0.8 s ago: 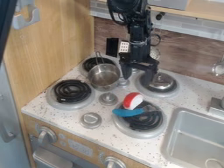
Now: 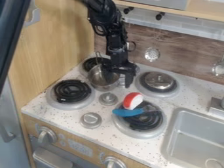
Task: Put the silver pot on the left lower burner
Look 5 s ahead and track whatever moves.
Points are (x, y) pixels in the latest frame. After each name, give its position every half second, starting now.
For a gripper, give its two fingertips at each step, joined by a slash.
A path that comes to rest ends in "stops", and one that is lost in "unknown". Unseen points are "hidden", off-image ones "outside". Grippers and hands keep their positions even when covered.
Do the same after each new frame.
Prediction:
silver pot: (104, 76) (106, 76) (107, 77) (106, 81) (101, 84) (88, 86) (75, 90) (61, 94) (62, 93) (67, 90) (69, 89)
black robot gripper: (108, 82)/(127, 88) (111, 85)/(129, 91) (114, 87)/(129, 93) (117, 87)/(125, 90) (113, 87)/(117, 89) (101, 89)/(104, 91) (89, 94)/(93, 95) (79, 100)/(83, 99) (77, 96)/(84, 96) (76, 91)/(89, 91) (76, 88)/(91, 88)

